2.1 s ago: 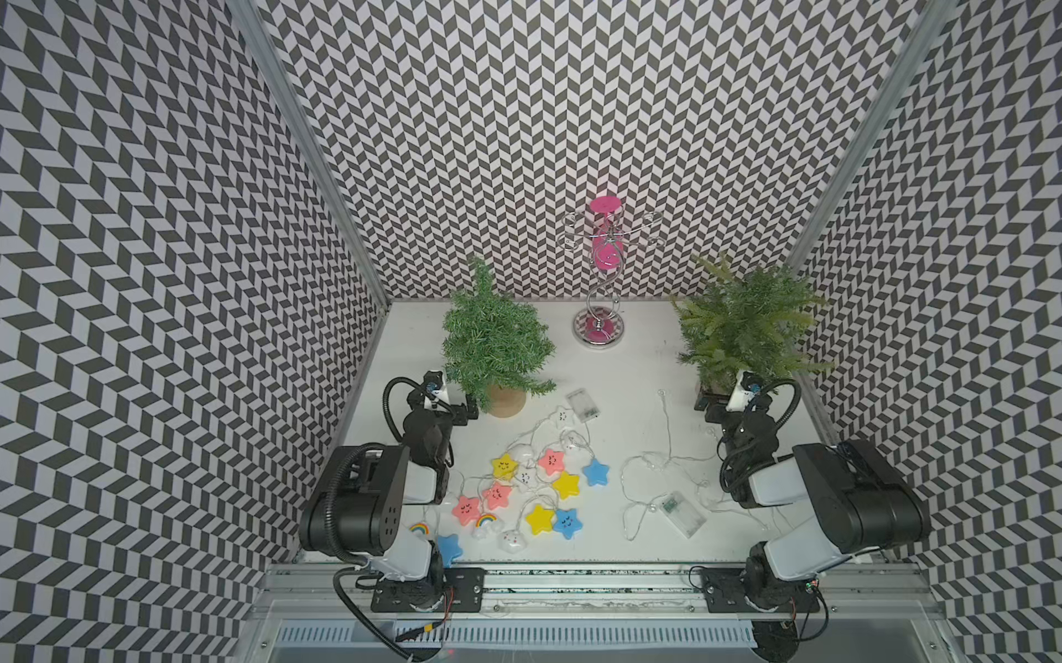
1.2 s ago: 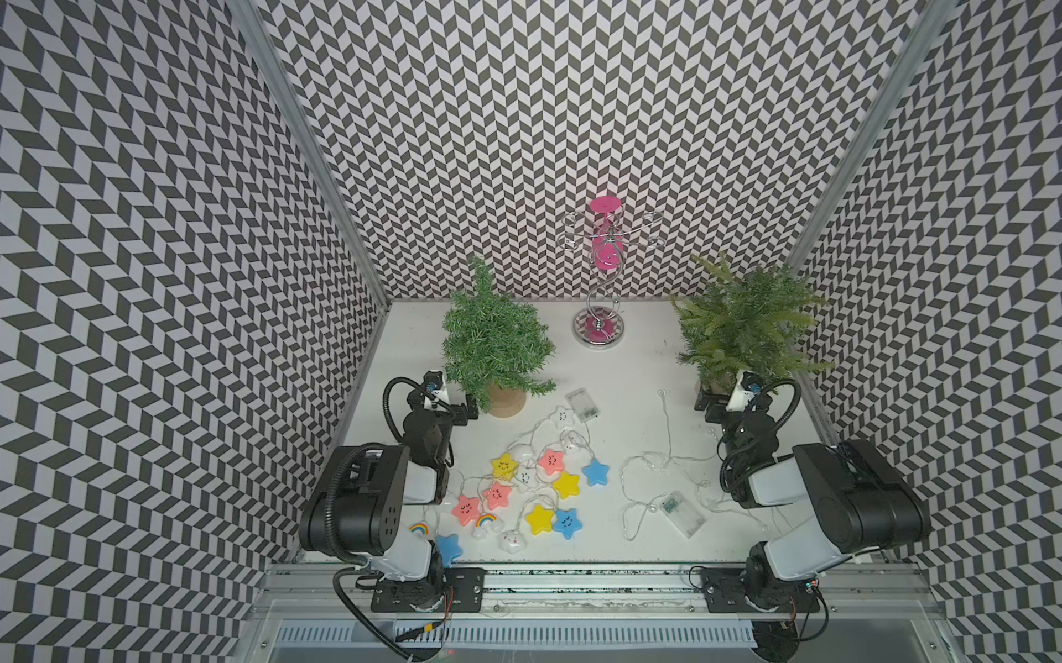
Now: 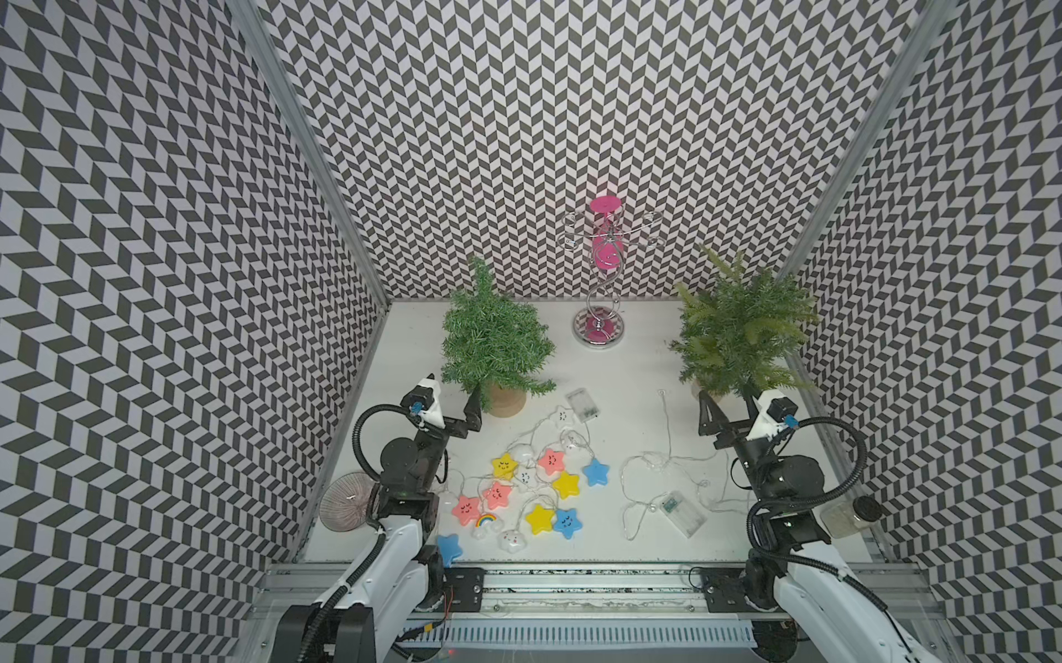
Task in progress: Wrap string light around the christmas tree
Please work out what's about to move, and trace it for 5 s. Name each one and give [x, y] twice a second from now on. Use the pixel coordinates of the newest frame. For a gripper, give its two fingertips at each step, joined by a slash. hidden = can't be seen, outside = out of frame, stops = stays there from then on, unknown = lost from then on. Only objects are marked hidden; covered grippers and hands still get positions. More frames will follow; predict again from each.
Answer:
robot's left gripper: [434, 376]/[478, 384] [433, 383]/[470, 387] [505, 397]/[533, 410] [520, 427]/[541, 433] [509, 435]/[538, 439] [509, 436]/[531, 438] [522, 416]/[523, 416] [516, 407]/[517, 407] [515, 393]/[516, 393] [499, 390]/[500, 390] [478, 390]/[479, 390]
robot's right gripper: [700, 392]/[741, 386] [703, 409]/[728, 392] [594, 412]/[622, 391] [576, 409]/[604, 399] [586, 390]/[606, 386] [589, 386]/[612, 381] [585, 383]/[608, 373] [579, 413]/[598, 393] [558, 442]/[571, 406] [558, 447]/[572, 414] [564, 440]/[583, 411]

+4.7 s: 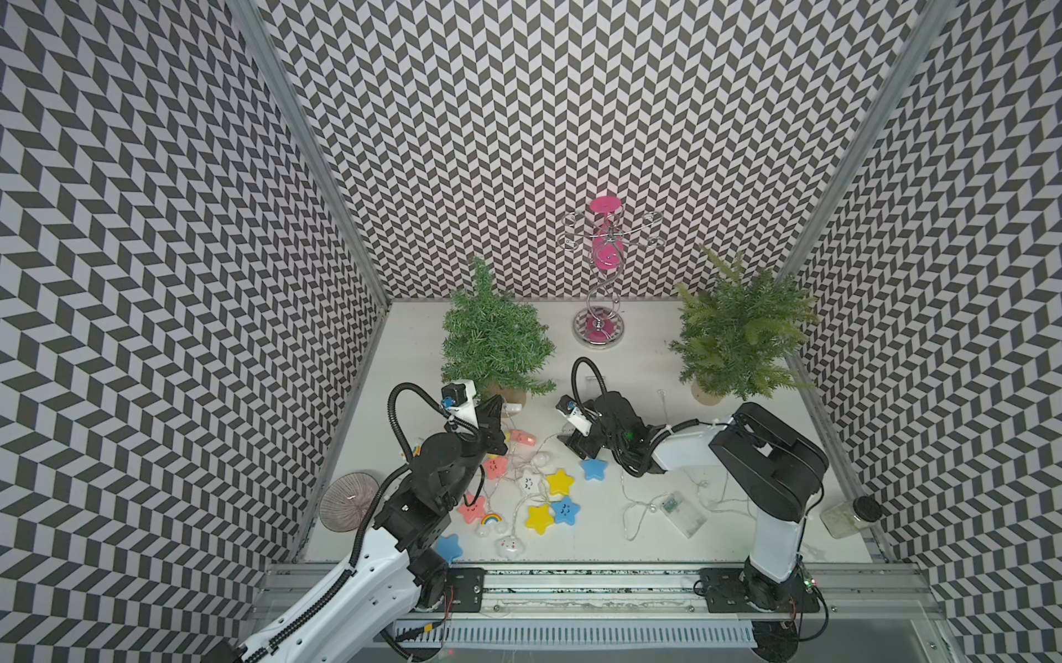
star and cloud string light: [516, 481] [513, 477] [513, 477] [513, 477] [513, 477] [513, 477] [512, 477] [508, 475] [502, 460] [495, 441] [487, 422]
robot's left gripper: [499, 397]/[500, 397] [465, 388]/[466, 387] [466, 394]/[467, 394] [472, 396]/[473, 396] [468, 394]/[469, 394] [469, 394]/[470, 394] [469, 394]/[470, 394] [470, 394]/[470, 394] [465, 373]/[466, 373] [455, 347]/[456, 347] [438, 319]/[439, 319]
robot's right gripper: [558, 437]/[573, 412] [561, 430]/[578, 401] [549, 444]/[558, 422] [547, 434]/[552, 423] [559, 427]/[573, 403] [547, 466]/[558, 437] [522, 504]/[528, 477] [523, 487]/[523, 485] [501, 430]/[502, 429] [502, 404]/[502, 402] [495, 371]/[496, 369]

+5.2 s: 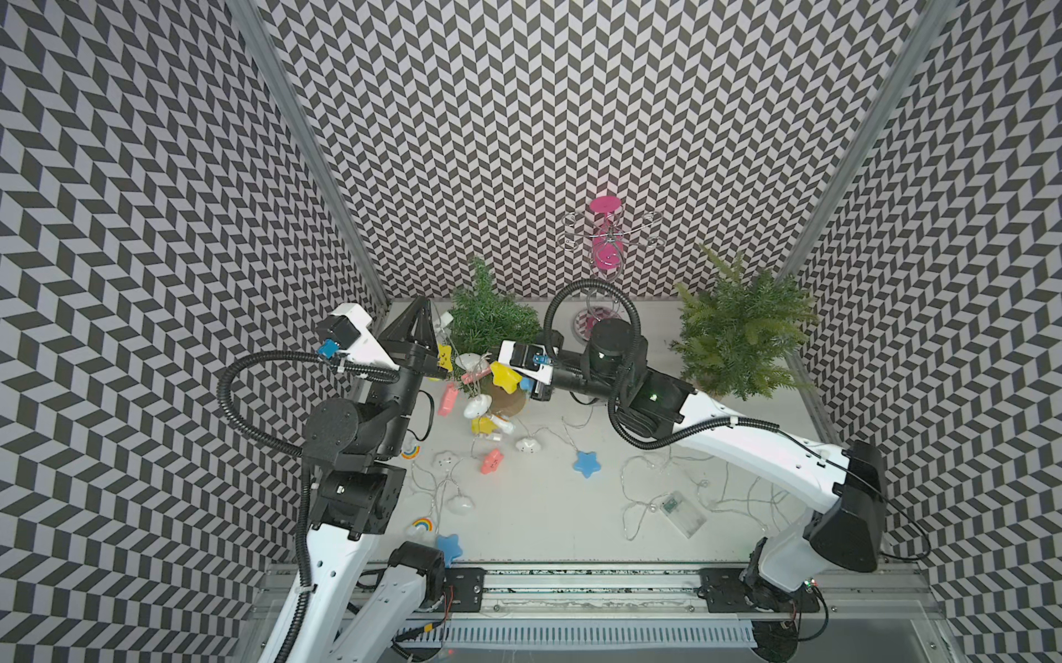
star and cloud string light: [484, 414] [471, 394] [463, 363] [467, 356] [469, 348] [468, 346] [466, 361] [465, 386] [461, 401] [461, 404] [468, 394]
robot's left gripper: [426, 297]/[428, 297] [400, 265]/[401, 265] [372, 219]/[373, 219] [364, 199]/[366, 199] [398, 229]/[399, 229] [415, 235]/[416, 235] [415, 267]/[416, 267] [403, 319]/[404, 319] [411, 370]/[414, 369] [398, 385]/[429, 364] [400, 379]/[433, 376]
robot's right gripper: [490, 353]/[491, 352] [459, 324]/[459, 322] [454, 274]/[455, 272] [453, 258]/[454, 256] [479, 220]/[479, 219] [470, 212]/[471, 210] [452, 257]/[453, 256] [423, 294]/[424, 293] [427, 330]/[428, 328] [430, 333]/[431, 331] [445, 307]/[445, 305]

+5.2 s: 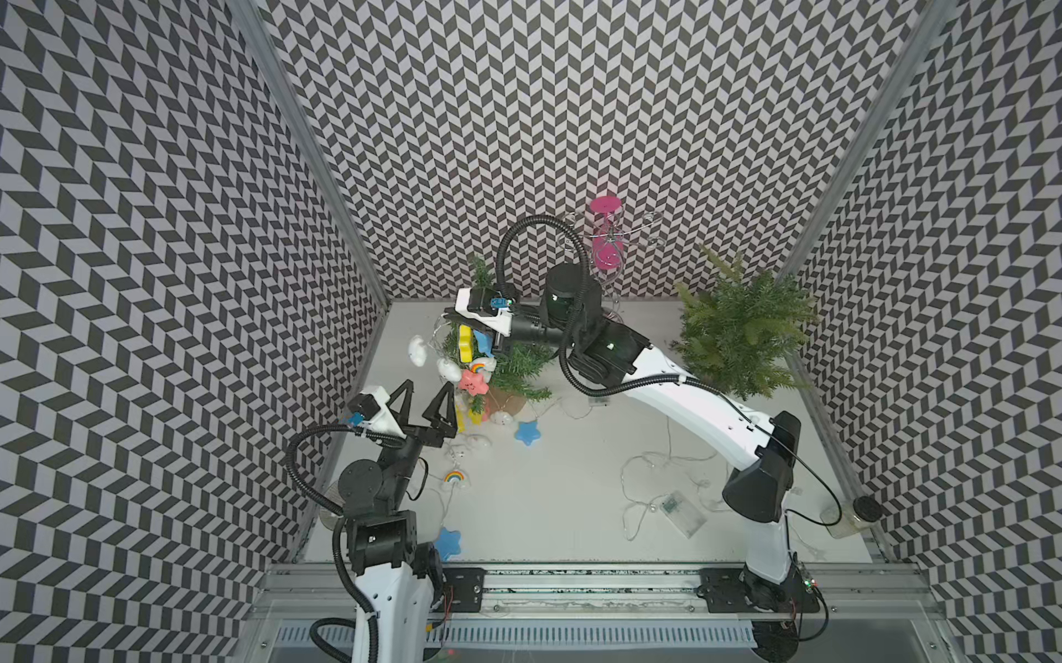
star and cloud string light: [470, 391] [474, 399] [481, 408] [483, 410] [484, 411] [483, 413] [476, 412] [463, 409] [452, 418] [435, 431] [431, 430]
robot's left gripper: [412, 381]/[450, 382] [428, 367]/[472, 379] [433, 366]/[471, 380] [448, 376]/[478, 392] [454, 370]/[486, 387] [466, 368]/[485, 380] [449, 350]/[451, 351] [429, 333]/[430, 333] [410, 327]/[411, 328] [368, 345]/[370, 345] [371, 331]/[373, 331]
robot's right gripper: [446, 314]/[447, 312] [454, 325]/[454, 323] [464, 328]/[464, 326] [464, 325]/[464, 323] [463, 334]/[463, 332] [464, 349]/[464, 347] [488, 382]/[492, 336] [555, 384]/[577, 340] [541, 431]/[556, 396] [508, 432]/[517, 409] [483, 410]/[494, 392]

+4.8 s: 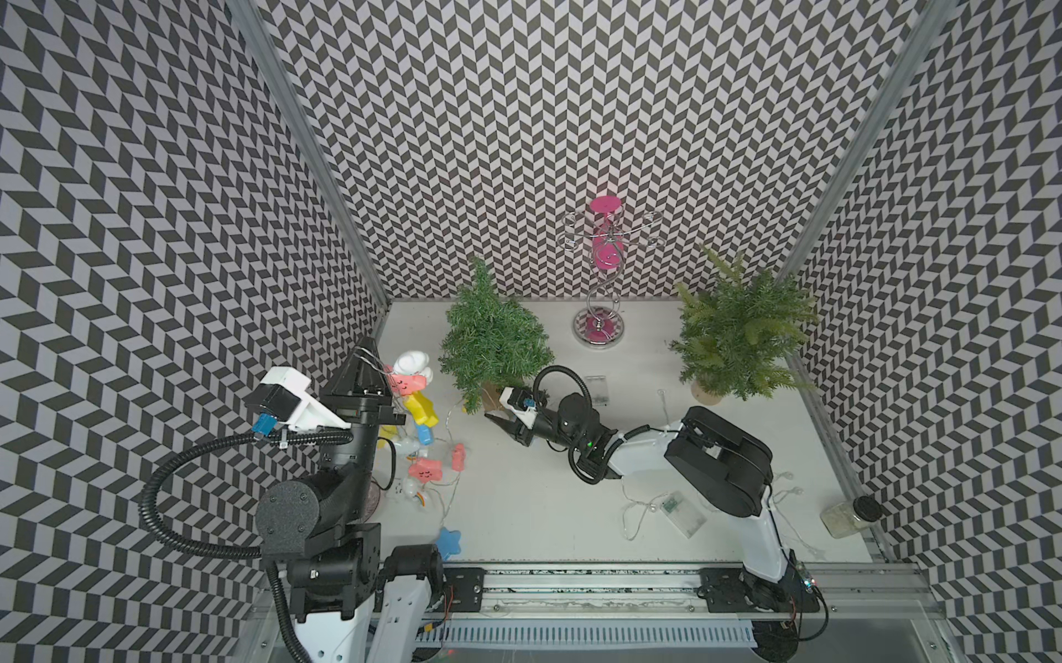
star and cloud string light: [431, 431] [430, 428] [421, 411] [413, 394] [405, 378] [405, 340] [412, 315] [431, 306] [437, 302] [443, 301] [459, 304]
robot's left gripper: [370, 335]/[372, 335] [371, 327]/[373, 327] [361, 320]/[362, 320] [338, 295]/[340, 294] [306, 229]/[308, 228] [310, 163]/[312, 163] [325, 135]/[326, 134] [393, 146]/[393, 146] [391, 131]/[392, 131] [401, 132]/[401, 132] [444, 139]/[445, 140]
robot's right gripper: [486, 414]/[497, 392] [487, 411]/[496, 398] [489, 408]/[490, 407] [487, 405]/[488, 404] [488, 397]/[489, 396] [473, 365]/[473, 364] [474, 336]/[475, 335] [467, 355]/[469, 349] [465, 385]/[472, 351] [487, 317]/[506, 263] [504, 248]/[521, 205]

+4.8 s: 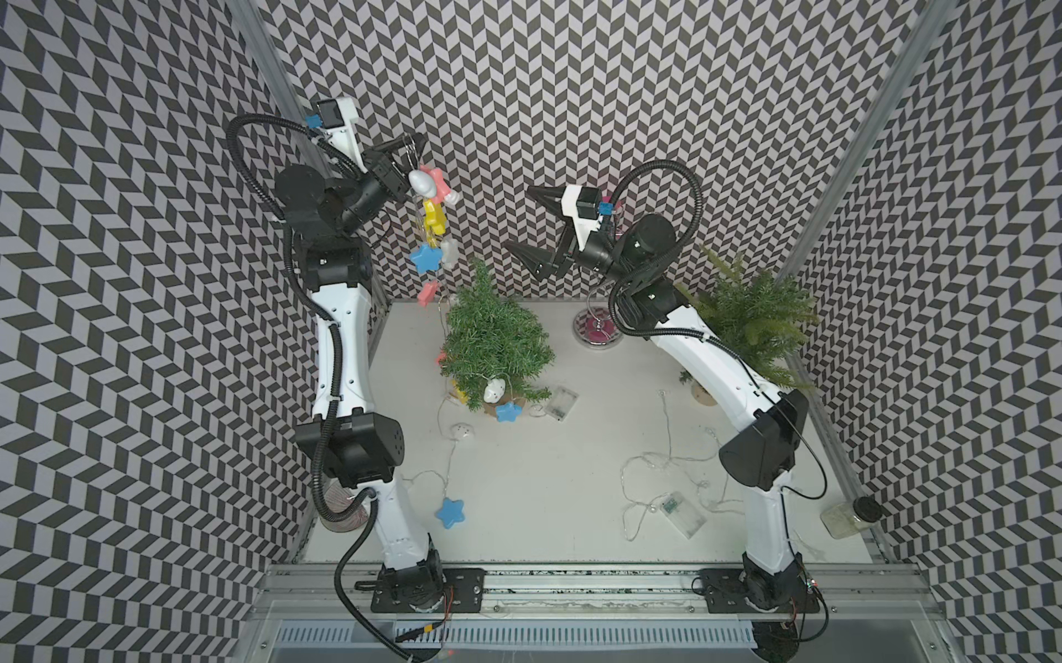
star and cloud string light: [450, 302] [473, 308] [492, 314] [502, 323] [511, 330] [517, 330] [520, 331] [522, 331] [523, 333] [528, 329] [535, 325]
robot's left gripper: [422, 137]/[422, 137] [488, 151]/[488, 152] [512, 155]/[513, 155] [539, 174]/[540, 175] [560, 206]/[561, 207] [561, 202]/[563, 203] [569, 207]/[570, 208] [573, 210]/[574, 211] [571, 208]/[574, 212] [531, 181]/[571, 217] [519, 176]/[564, 216]
robot's right gripper: [506, 240]/[528, 191] [501, 253]/[516, 210] [514, 255]/[532, 221] [545, 237]/[559, 207] [555, 209]/[564, 191] [562, 233]/[566, 222] [565, 241]/[565, 227] [559, 233]/[559, 226] [559, 230]/[559, 229] [565, 230]/[565, 229] [590, 206]/[590, 205]

